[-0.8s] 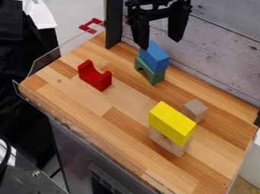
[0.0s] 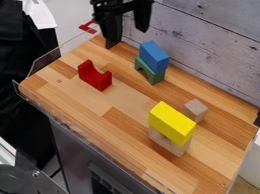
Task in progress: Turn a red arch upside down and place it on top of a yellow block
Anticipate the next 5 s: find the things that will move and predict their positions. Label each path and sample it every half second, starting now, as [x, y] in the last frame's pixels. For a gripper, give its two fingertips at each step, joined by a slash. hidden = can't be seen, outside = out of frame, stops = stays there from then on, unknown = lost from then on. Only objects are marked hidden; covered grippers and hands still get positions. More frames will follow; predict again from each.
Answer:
red arch block: [95, 76] [95, 76] [95, 76] [97, 73] [110, 59] [131, 47] [190, 38] [196, 73] [201, 83] [190, 95] [185, 103]
black robot gripper: [114, 41]/[142, 31] [96, 56]/[124, 45] [86, 73]/[110, 63] [86, 83]/[107, 73] [101, 67]/[120, 58] [125, 53]/[142, 45] [182, 46]/[201, 36] [189, 82]/[208, 71] [193, 93]/[212, 81] [182, 104]/[200, 91] [177, 112]/[196, 100]

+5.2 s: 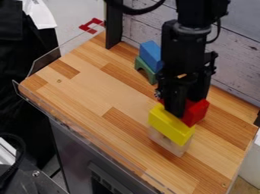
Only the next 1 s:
red arch block: [183, 107] [180, 113] [180, 119]
black robot gripper: [175, 116]/[195, 103] [173, 122]/[192, 109] [171, 126]/[200, 111]

